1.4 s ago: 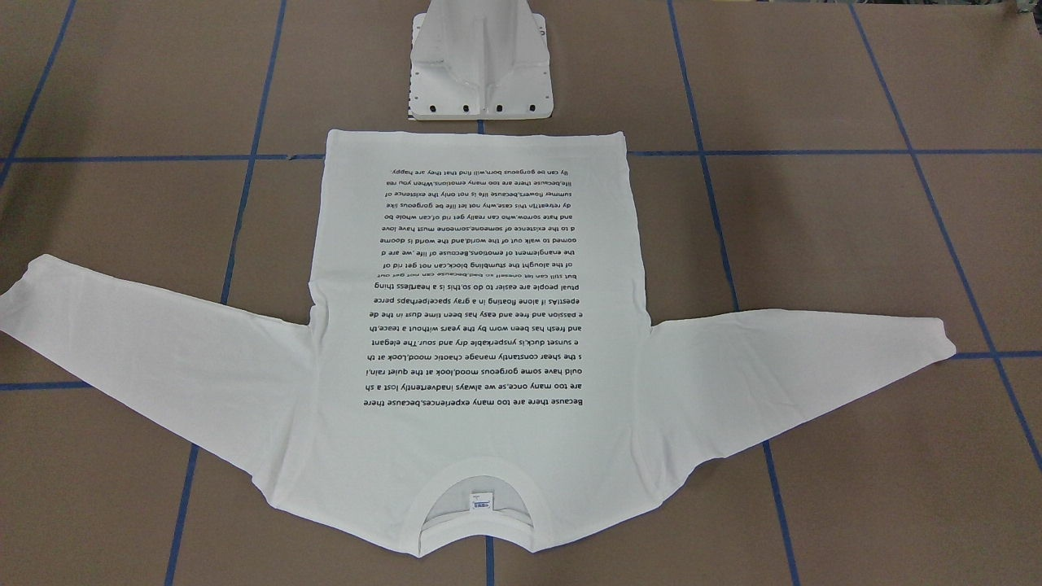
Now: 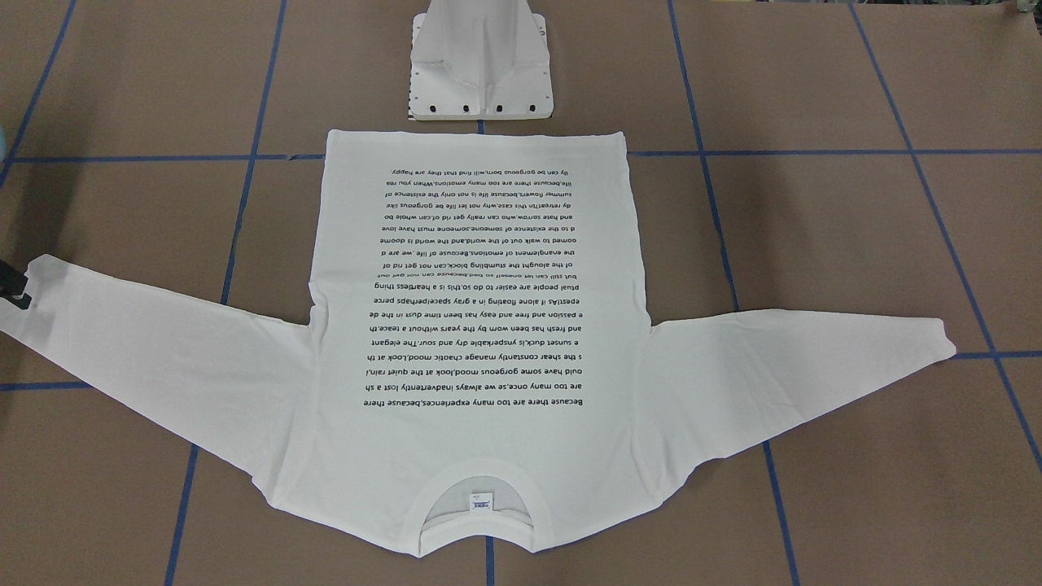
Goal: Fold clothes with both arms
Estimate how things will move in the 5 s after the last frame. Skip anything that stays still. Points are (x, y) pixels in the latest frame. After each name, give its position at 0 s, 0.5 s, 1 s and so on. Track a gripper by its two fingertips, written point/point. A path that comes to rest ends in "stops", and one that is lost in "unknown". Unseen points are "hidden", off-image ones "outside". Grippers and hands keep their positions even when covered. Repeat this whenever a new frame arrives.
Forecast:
white long-sleeve shirt with black text: (472, 345) (471, 345) (470, 345) (470, 345) (476, 346) (490, 348) (505, 350) stops
robot's right gripper: (27, 304)/outside (24, 306)/outside (18, 309)/(1, 310) (19, 303)/(18, 304) (85, 305)/(84, 306) (294, 327)/(292, 328) (524, 323)/(522, 324) (584, 320)/(582, 321) (612, 318)/(610, 318) (624, 311)/(621, 312) (648, 309)/(596, 325)

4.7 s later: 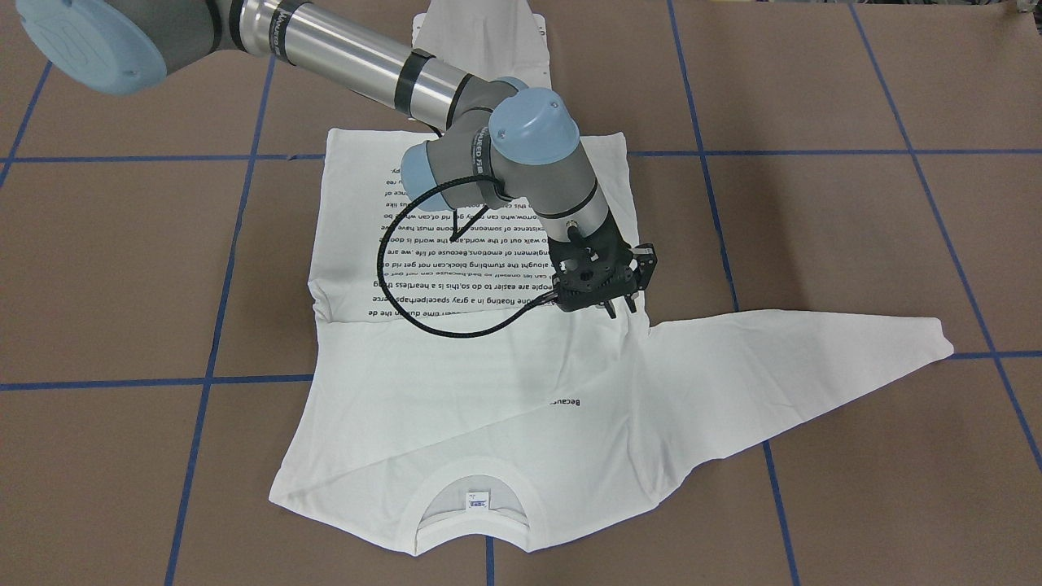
robot's left gripper: outside outside outside/(1020, 283) (1000, 303)/(951, 309) (957, 313)/(914, 322) (949, 317)/(912, 325) (943, 321)/(914, 327) (932, 325)/(919, 328) (922, 327)/(921, 328) (886, 334)/(885, 334) (742, 341)/(741, 342)
robot's right gripper: (638, 310)/(611, 318) (639, 321)/(576, 336) (514, 346)/(446, 354) (316, 338)/(235, 348) (144, 310)/(51, 324) (115, 301)/(22, 315) (116, 297)/(22, 311) (115, 295)/(22, 310) (112, 295)/(19, 309) (76, 287)/outside outside

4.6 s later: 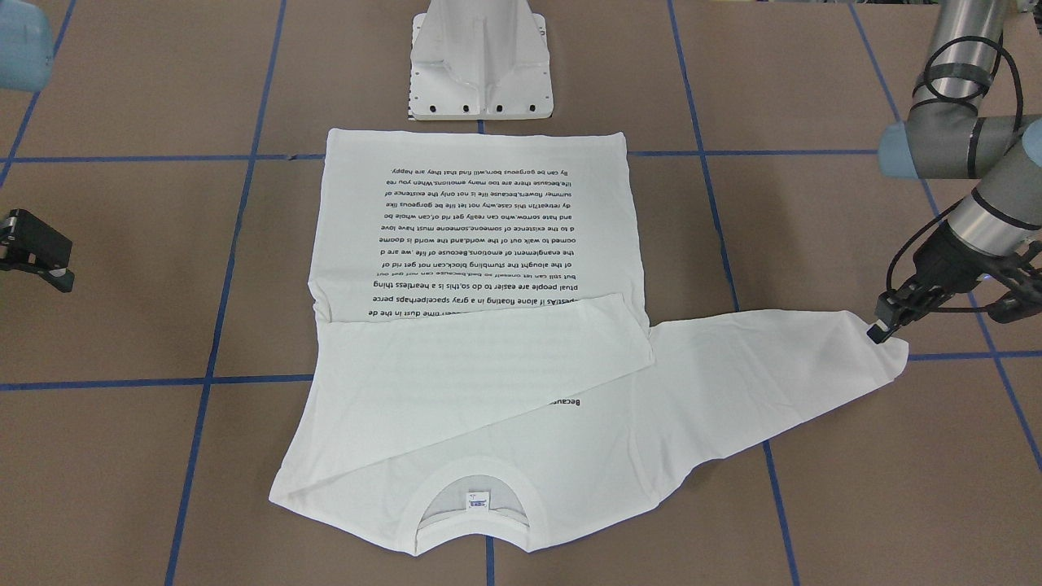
white long-sleeve shirt with black text: (510, 350) (492, 349) (480, 347) (473, 345) stops
robot's left gripper: (874, 338)/(874, 339) (705, 336)/(704, 336) (488, 294)/(486, 295) (384, 243)/(382, 244) (385, 280)/(383, 280) (384, 283)/(369, 286) (419, 276)/(361, 282) (493, 261)/(434, 263) (606, 222)/(546, 214) (646, 190)/(587, 180) (649, 187)/(590, 177)
robot's right gripper: (66, 285)/outside outside outside outside outside outside outside (87, 259)/(14, 265) (245, 207)/(184, 206) (341, 164)/(289, 160) (361, 141)/(312, 135)

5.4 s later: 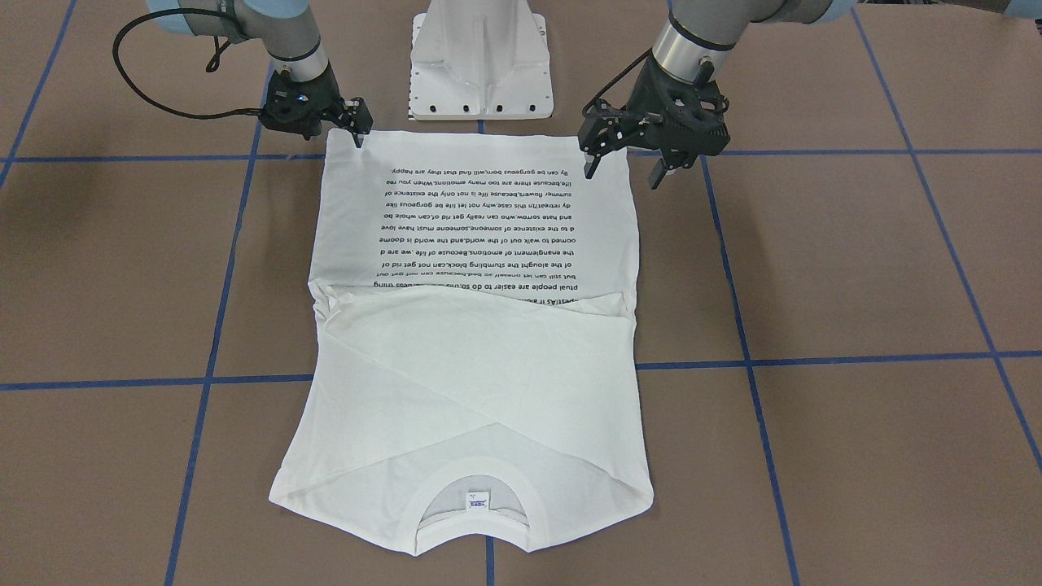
robot's left gripper: (648, 187)/(589, 177) (648, 187)/(589, 178) (648, 189)/(590, 180) (649, 190)/(590, 181) (651, 189)/(594, 182) (642, 157)/(592, 158) (631, 137)/(586, 141) (628, 140)/(588, 145) (623, 145)/(595, 149) stops
robot's right gripper: (359, 146)/(312, 139) (357, 149)/(314, 142) (349, 148)/(328, 144) (342, 142)/(340, 142) (350, 136)/(348, 136) (372, 139)/(371, 139) stops

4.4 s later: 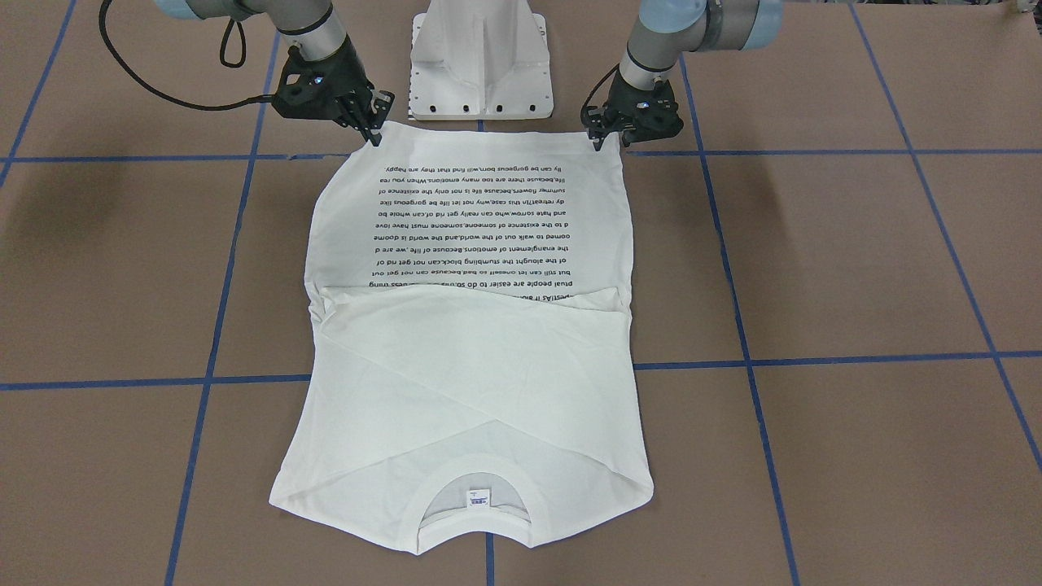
white long-sleeve shirt with black text: (471, 342) (471, 342) (471, 342) (471, 342) (471, 319) (472, 295) (471, 267) (468, 234) (467, 240) (468, 268) (469, 302)
robot's left gripper: (622, 145)/(595, 148) (619, 142)/(594, 145) (613, 141)/(597, 143) (598, 136)/(597, 137) (591, 107)/(590, 107) (592, 86)/(591, 86) (601, 39)/(599, 39) (594, 14)/(593, 14) (595, 43)/(594, 43) (637, 96)/(636, 96) (641, 186)/(639, 186)
robot's right gripper: (377, 144)/(375, 144) (377, 144)/(376, 144) (377, 144)/(375, 144) (377, 144)/(375, 144) (370, 130)/(368, 130) (356, 84)/(354, 84) (332, 32)/(330, 32) (320, 11)/(318, 11) (315, 64)/(313, 64) (292, 152)/(290, 152) (281, 248)/(279, 248)

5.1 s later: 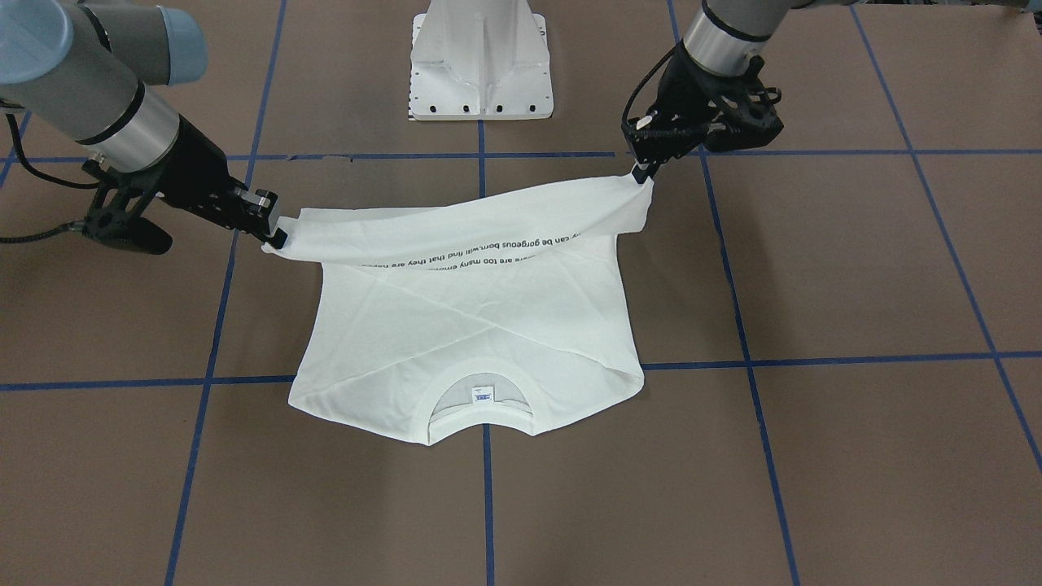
robot's left gripper: (645, 211)/(643, 211) (648, 292)/(647, 293) (655, 332)/(654, 332) (659, 345)/(658, 346) (649, 353)/(648, 354) (649, 358)/(647, 358) (671, 355)/(633, 367) (687, 354)/(639, 369) (686, 350)/(637, 365) (687, 349)/(639, 364) (695, 348)/(648, 363)
robot's right gripper: (279, 268)/(277, 267) (287, 329)/(285, 328) (289, 372)/(287, 372) (283, 380)/(281, 379) (291, 389)/(289, 389) (304, 388)/(298, 386) (320, 386)/(269, 374) (305, 308)/(251, 300) (327, 246)/(278, 238) (341, 245)/(292, 236) (342, 246)/(299, 239)

